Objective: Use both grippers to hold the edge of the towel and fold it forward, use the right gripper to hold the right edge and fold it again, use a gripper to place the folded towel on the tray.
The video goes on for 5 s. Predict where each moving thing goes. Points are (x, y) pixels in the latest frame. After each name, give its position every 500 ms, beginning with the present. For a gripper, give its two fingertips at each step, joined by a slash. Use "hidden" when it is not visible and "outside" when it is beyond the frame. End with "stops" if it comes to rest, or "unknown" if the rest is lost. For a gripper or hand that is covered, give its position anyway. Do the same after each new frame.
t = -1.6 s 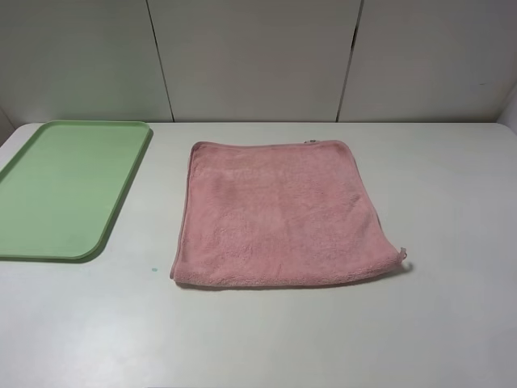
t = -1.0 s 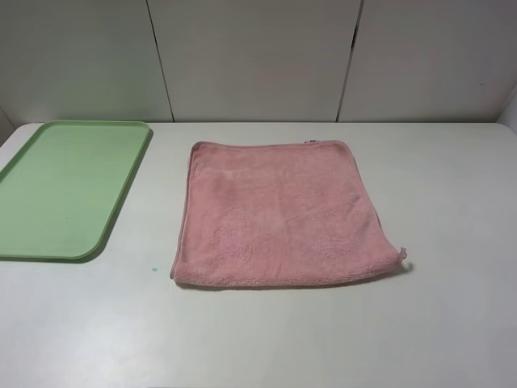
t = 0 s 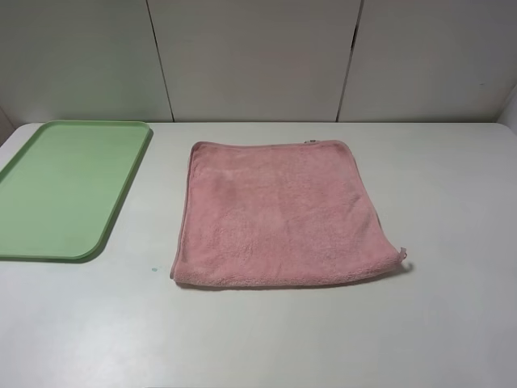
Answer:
left gripper: outside outside outside (56, 299)/(58, 198) (128, 289)/(118, 212) (156, 308)/(155, 237) (170, 308)/(171, 242) (179, 300)/(181, 235) (187, 298)/(188, 235) (192, 304)/(194, 243) (197, 310)/(200, 251)
right gripper: outside outside outside (395, 253)/(432, 192) (373, 279)/(389, 211) (372, 287)/(377, 223) (365, 293)/(366, 234) (368, 310)/(364, 253) (368, 314)/(363, 259) stops

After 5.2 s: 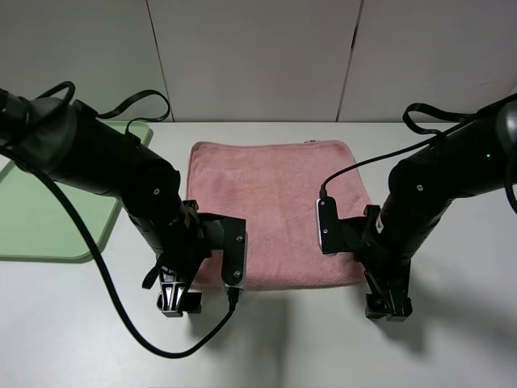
pink towel: (280, 215) (280, 217) (278, 219) (277, 220) (275, 221) (272, 226) (277, 235) (283, 251) (286, 264) (286, 265) (284, 260)
left gripper: (200, 308)/(202, 252) (210, 285)/(209, 268) (212, 274)/(212, 268) (208, 275)/(209, 268) (205, 279)/(206, 271) (200, 290)/(202, 282) (195, 289)/(196, 280) (189, 302)/(190, 292) (183, 311)/(184, 300) (185, 292)/(185, 282) (190, 262)/(189, 254)
right gripper: (367, 314)/(361, 259) (360, 304)/(356, 269) (348, 273)/(347, 266) (347, 273)/(347, 265) (349, 272)/(349, 265) (361, 272)/(361, 264) (382, 276)/(383, 267) (408, 291)/(410, 279) (422, 307)/(424, 294) (411, 292)/(414, 280) (393, 264)/(394, 253)

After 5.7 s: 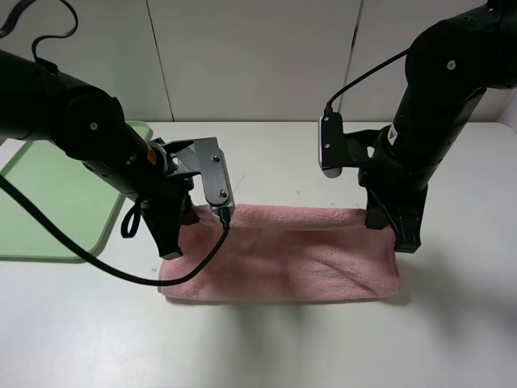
left gripper: (197, 221)/(195, 215) (208, 239)/(192, 208) (197, 230)/(172, 181) (178, 212)/(145, 146) (87, 188)/(33, 115) outside outside outside outside outside outside
right gripper: (368, 226)/(368, 217) (361, 229)/(368, 205) (357, 225)/(374, 203) (356, 219)/(383, 204) (341, 213)/(385, 210) (344, 227)/(388, 220) (345, 236)/(390, 225) (340, 233)/(390, 219) (334, 224)/(390, 206) (327, 215)/(391, 193) (326, 203)/(395, 190)

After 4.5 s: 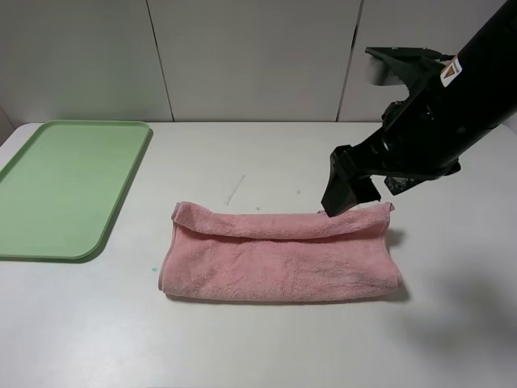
pink towel: (280, 255) (280, 255) (280, 255) (280, 255) (280, 255) (280, 255) (282, 255) (291, 253) (314, 246) (346, 230) (388, 205)
right gripper: (327, 216)/(391, 193) (326, 203)/(395, 190) (328, 207)/(396, 197) (333, 232)/(396, 217) (338, 247)/(398, 236) (345, 264)/(401, 258) (351, 265)/(384, 259) (363, 255)/(378, 249) (386, 232)/(399, 225) (414, 202)/(425, 195) (450, 170)/(459, 163)

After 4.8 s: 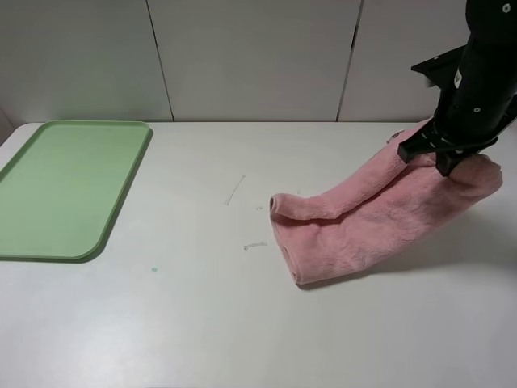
pink towel: (381, 209) (402, 197) (393, 206) (379, 212) (362, 219) (356, 223) stops
right gripper: (443, 175)/(453, 168) (461, 160)/(471, 153) (443, 179)/(453, 171) (408, 189)/(418, 181) (376, 205)/(387, 198) (337, 213)/(381, 197) (326, 219)/(389, 195) (362, 225)/(429, 194) (420, 239)/(483, 207) (470, 257)/(515, 230) outside

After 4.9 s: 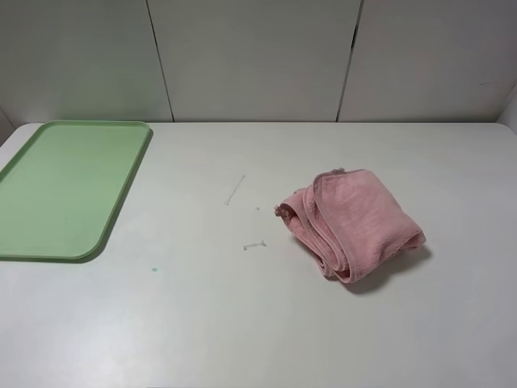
left gripper: outside outside outside outside outside outside outside (119, 165)/(39, 151) (263, 180)/(200, 153) (324, 195)/(271, 167) (335, 221)/(287, 194)

